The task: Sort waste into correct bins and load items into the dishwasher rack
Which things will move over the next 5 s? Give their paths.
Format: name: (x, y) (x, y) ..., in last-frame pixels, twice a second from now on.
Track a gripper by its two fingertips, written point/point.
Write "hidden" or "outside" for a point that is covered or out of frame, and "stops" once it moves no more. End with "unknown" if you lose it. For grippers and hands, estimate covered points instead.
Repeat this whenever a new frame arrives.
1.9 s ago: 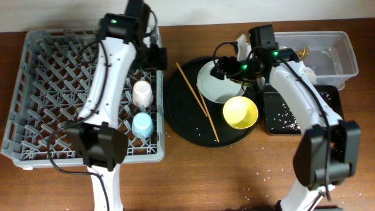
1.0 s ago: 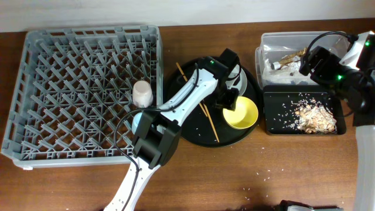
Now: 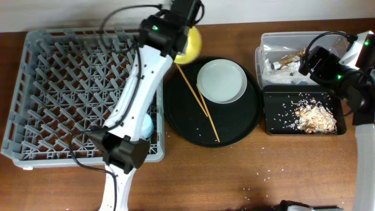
yellow bowl: (186, 46) (154, 43) (126, 41) (123, 40) (123, 39) (124, 38) (127, 41) (135, 47) (143, 56) (145, 58) (146, 58)
robot's left gripper: (163, 40)/(163, 40) (126, 43)/(126, 43) (119, 44)/(119, 44) (117, 48)/(117, 48) (124, 47)/(124, 47) (116, 42)/(116, 42) (124, 47)/(124, 47) (130, 47)/(130, 47) (141, 48)/(157, 50) (179, 46)/(202, 54) (192, 64)/(214, 70)
robot's right gripper: (302, 58)/(329, 75) (302, 58)/(329, 75) (299, 58)/(326, 76) (299, 58)/(326, 76) (299, 58)/(326, 75) (299, 58)/(326, 75) (299, 58)/(326, 75) (299, 59)/(325, 76) (299, 60)/(325, 77) (297, 59)/(324, 77) (291, 60)/(317, 77)

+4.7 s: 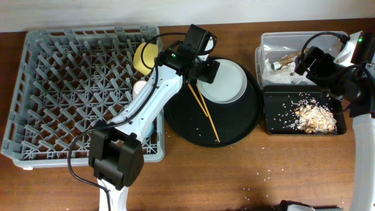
pale grey plate: (222, 81) (222, 81) (222, 81) (222, 81) (222, 81) (223, 79) (206, 70) (161, 53) (116, 35) (97, 28) (108, 33)
robot's left gripper: (190, 61)/(213, 70) (192, 68)/(213, 71) (180, 70)/(194, 68) (176, 72)/(188, 69) (188, 72)/(198, 70) (195, 76)/(204, 74) (202, 76)/(202, 76) (182, 53)/(182, 53) (89, 38)/(89, 38) (86, 26)/(86, 26) (93, 27)/(97, 29)
robot's right gripper: (296, 60)/(322, 77) (289, 60)/(315, 77) (265, 63)/(291, 76) (259, 65)/(284, 78) stops

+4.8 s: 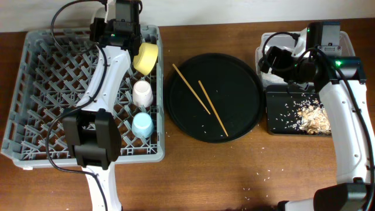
pale grey plate: (108, 33) hidden (115, 49) stops
wooden chopstick: (191, 89) (191, 89) (191, 89) (191, 89) (191, 89) (190, 89) (170, 87) (136, 84) (113, 90) (112, 95) (112, 95)
robot's left gripper: (92, 28)/(92, 28) (90, 26)/(114, 32) (181, 67)/(205, 70) (182, 85)/(196, 77) (185, 86)/(193, 81) (187, 85)/(187, 85) (174, 67)/(174, 67) (118, 68)/(118, 68) (98, 71)/(125, 71) (168, 57)/(191, 63) (199, 90)/(216, 90)

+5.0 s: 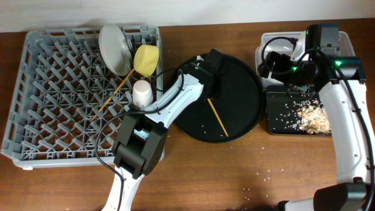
wooden chopstick: (213, 108) (213, 108) (213, 108) (213, 108) (209, 110) (206, 112) (204, 113) (203, 109) (191, 94) (162, 85) (122, 90)
robot's left gripper: (199, 90)/(216, 90) (198, 97)/(222, 95) (196, 98)/(219, 93) (199, 104)/(213, 102) (198, 108)/(206, 108) (199, 100)/(210, 99) (199, 106)/(207, 105) (202, 105)/(204, 105) (203, 93)/(203, 93) (155, 56)/(155, 56) (122, 81)/(122, 81)

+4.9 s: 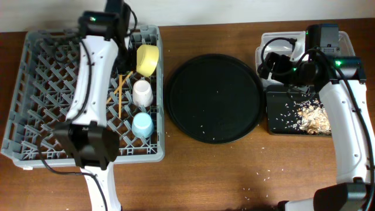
wooden chopstick: (120, 86) (127, 103) stops
robot's left gripper: (122, 73)/(122, 73) (103, 86)/(132, 89) (107, 45)/(142, 47) (107, 44)/(142, 45) (107, 44)/(142, 45) (107, 44)/(142, 46) (107, 44)/(143, 46) (107, 44)/(143, 46) (107, 44)/(143, 46) (107, 41)/(142, 42) (96, 37)/(134, 39)
robot's right gripper: (258, 70)/(284, 80) (258, 70)/(284, 80) (273, 66)/(306, 71) (313, 91)/(360, 94) (330, 95)/outside (289, 89)/(327, 89) (269, 122)/(301, 120) (262, 129)/(292, 125) stops

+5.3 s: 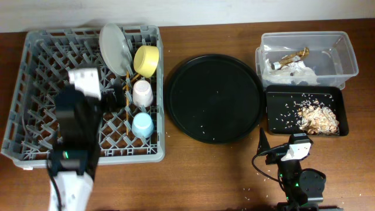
robot's left gripper: (83, 81)/(117, 79) (90, 125)/(123, 123) (90, 133)/(123, 131) (93, 136)/(125, 134) stops

